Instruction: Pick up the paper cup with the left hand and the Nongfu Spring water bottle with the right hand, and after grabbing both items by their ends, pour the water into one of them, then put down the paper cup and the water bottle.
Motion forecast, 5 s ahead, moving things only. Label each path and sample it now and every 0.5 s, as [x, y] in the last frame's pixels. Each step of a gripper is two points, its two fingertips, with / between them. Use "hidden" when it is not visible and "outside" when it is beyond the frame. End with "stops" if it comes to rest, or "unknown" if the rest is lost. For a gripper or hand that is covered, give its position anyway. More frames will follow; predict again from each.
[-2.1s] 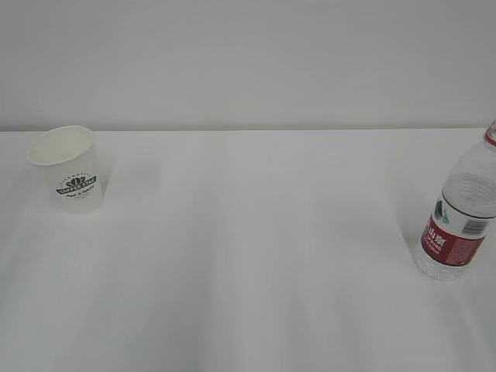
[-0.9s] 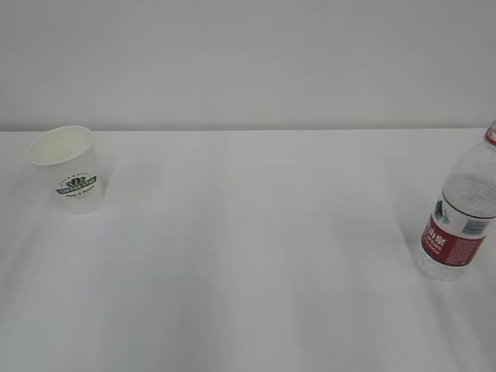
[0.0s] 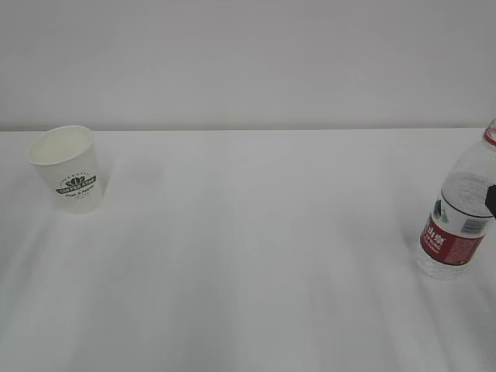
robot's left gripper: outside outside/[13, 192] outside/[28, 253] outside/[31, 264] outside/[36, 257] [13, 245]/[53, 257] [19, 248]/[58, 258] stops
robot's right gripper: [492, 197]/outside [473, 224]/outside [470, 249]/outside [459, 244]/outside [457, 252]/outside [461, 251]/outside [453, 253]/outside [452, 253]/outside [452, 259]/outside [443, 240]/[493, 235] [433, 241]/[480, 236]

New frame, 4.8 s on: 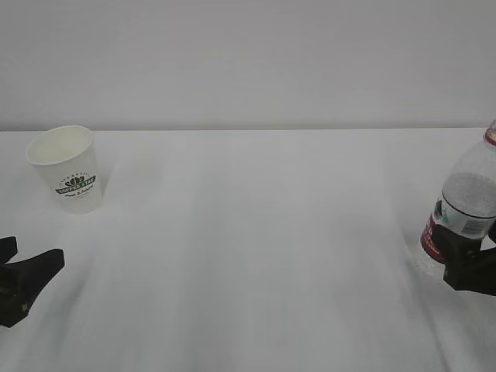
clear water bottle with red label: [461, 208] [460, 206] [460, 205] [459, 204] [455, 204] [457, 194] [461, 180] [462, 175] stops
robot's left gripper: [19, 248]/[58, 258] [18, 248]/[57, 258] [18, 248]/[57, 258] [18, 248]/[57, 258] [18, 248]/[57, 258] [21, 257]/[60, 266] [25, 228]/[64, 237] [8, 221]/[55, 229] outside/[24, 205] outside/[13, 179] outside/[16, 161]
robot's right gripper: [438, 238]/[487, 232] [428, 232]/[474, 227] [426, 214]/[471, 210] [428, 215]/[465, 209] [419, 217]/[454, 210] [424, 202]/[461, 194] [428, 191]/[466, 184] [428, 186]/[465, 180] [427, 187]/[464, 180] stops

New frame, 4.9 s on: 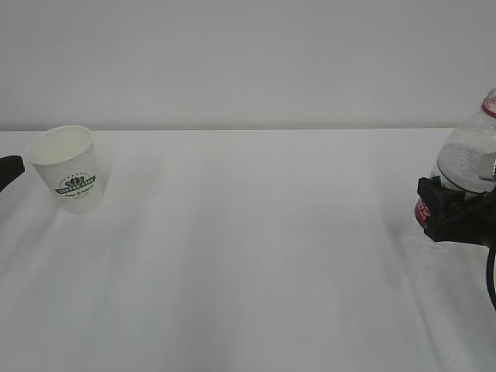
white paper cup: [71, 169] [71, 169] [71, 169] [70, 168] [70, 167] [69, 166] [68, 164] [68, 161] [75, 156] [86, 161] [98, 167]
clear water bottle with red label: [458, 174] [457, 174] [457, 174] [456, 176] [455, 180] [453, 184] stops
robot's left gripper: outside/[15, 163] [15, 183]/[44, 196] [11, 174]/[45, 188] [14, 187]/[49, 198] [27, 180]/[61, 191] [43, 184]/[76, 195] [61, 176]/[93, 187] [62, 167]/[91, 176] [79, 166]/[104, 175] [100, 172]/[119, 188] [108, 170]/[122, 192]
robot's right gripper: [424, 188]/[461, 181] [424, 188]/[461, 181] [424, 189]/[460, 181] [422, 189]/[458, 182] [420, 190]/[456, 182] [418, 191]/[454, 182] [418, 201]/[454, 192] stops

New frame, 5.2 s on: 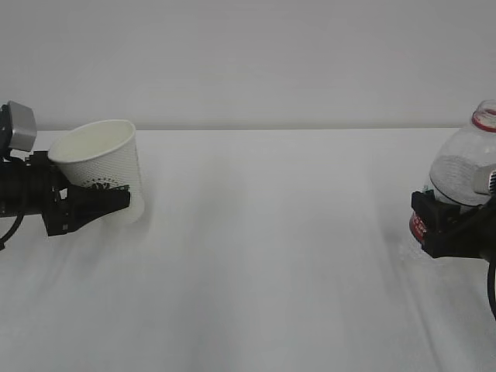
white paper cup: [102, 169] [148, 189] [190, 210] [221, 234] [243, 246] [243, 239] stops
clear water bottle with red label: [453, 186] [450, 187] [447, 188] [446, 189] [445, 189] [443, 191] [432, 182] [416, 165] [401, 151] [386, 137] [340, 137]
robot's left gripper: [115, 174]/[126, 197] [162, 189]/[170, 217] [203, 212]/[207, 246] [236, 236]/[238, 277] [251, 252]/[252, 296] [251, 237]/[254, 281] [250, 237]/[253, 281] [250, 237]/[253, 281] [251, 239]/[253, 283] stops
robot's right gripper: [418, 201]/[454, 192] [414, 203]/[449, 193] [412, 204]/[446, 194] [412, 204]/[446, 194] [410, 206]/[445, 196] [410, 206]/[445, 196] [400, 203]/[434, 191] [380, 187]/[410, 171] [366, 170]/[393, 150] [357, 158]/[382, 135] [310, 163]/[332, 135]

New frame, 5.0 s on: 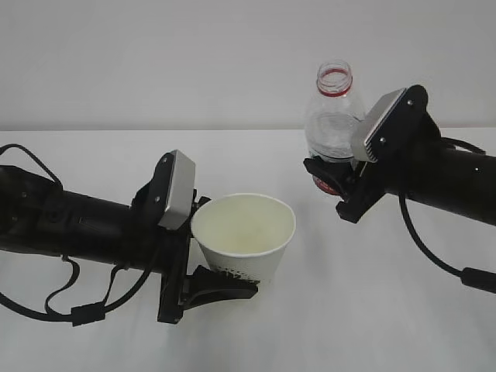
white paper cup: [243, 242] [246, 245] [251, 249] [251, 249] stops
clear water bottle with red label: [335, 137] [324, 131] [321, 127] [319, 121] [318, 123] [318, 125] [318, 127] stops
robot's left gripper: [250, 241]/[252, 286] [254, 245]/[255, 291] [259, 249]/[259, 297] [259, 249]/[259, 296] [259, 249]/[259, 296] [259, 248]/[260, 295] stops
robot's right gripper: [308, 162]/[330, 133] [300, 156]/[320, 124] [302, 158]/[319, 124] [301, 148]/[316, 111] [304, 143]/[316, 104] [306, 142]/[315, 102] [307, 142]/[314, 102] [307, 141]/[313, 101] [307, 140]/[312, 100] [306, 138]/[311, 97] [306, 135]/[311, 95]

